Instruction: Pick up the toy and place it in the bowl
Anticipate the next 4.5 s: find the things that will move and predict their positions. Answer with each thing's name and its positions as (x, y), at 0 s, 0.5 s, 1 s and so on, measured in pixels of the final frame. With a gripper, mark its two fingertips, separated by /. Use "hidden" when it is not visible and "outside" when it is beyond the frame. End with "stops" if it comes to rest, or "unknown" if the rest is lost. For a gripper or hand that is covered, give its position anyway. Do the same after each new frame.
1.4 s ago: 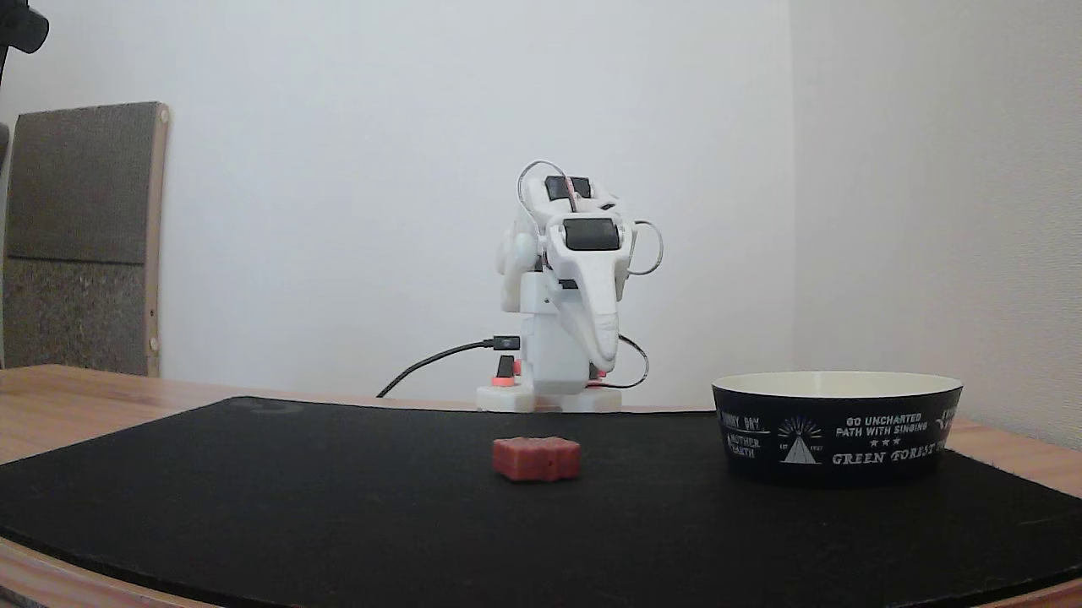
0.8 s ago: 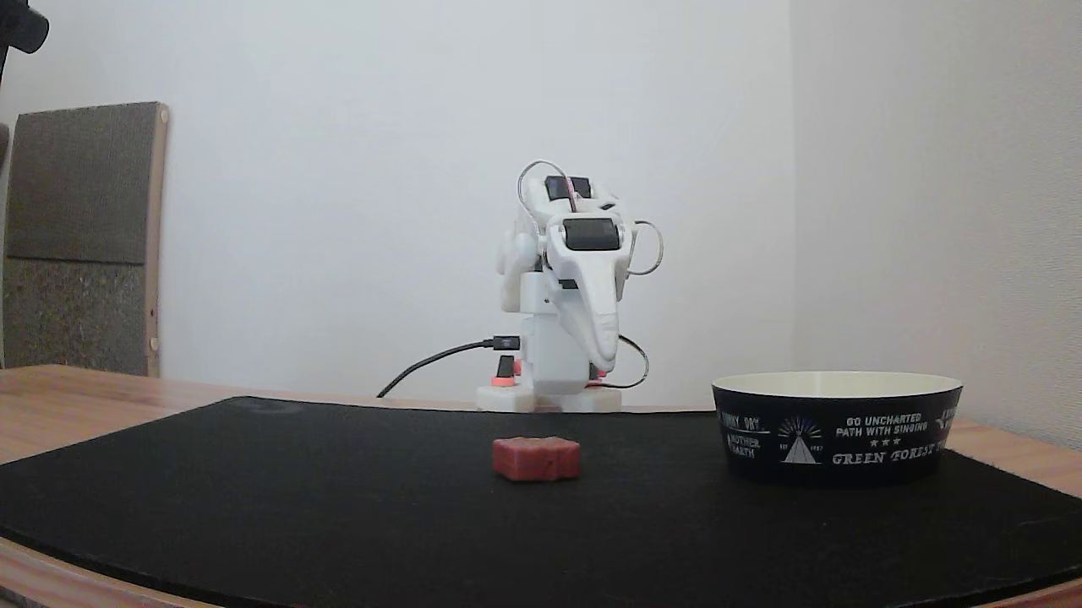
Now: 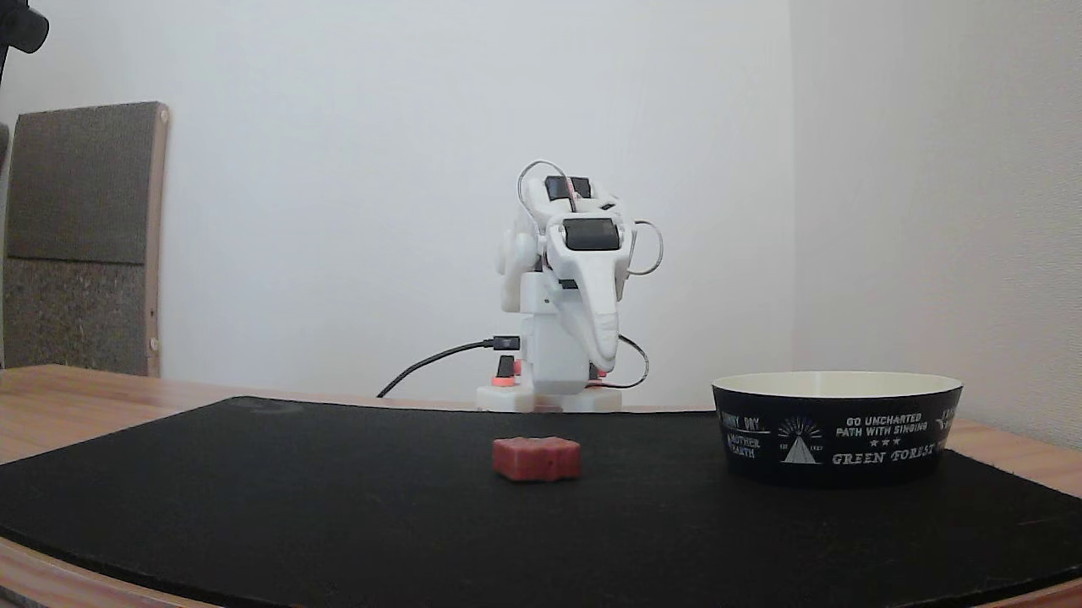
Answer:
red toy block: (536, 459) (536, 459) (536, 459) (536, 459) (534, 459) (648, 392) (762, 324) hidden hidden hidden
white robot gripper: (604, 370)/(609, 363) (541, 344)/(558, 304) (478, 317)/(507, 245) (473, 421)/(516, 427) (497, 468)/(561, 486) (615, 406)/(676, 411) (732, 345)/(790, 336) (749, 256)/(825, 195) (607, 292)/(623, 268) (579, 348)/(582, 337)

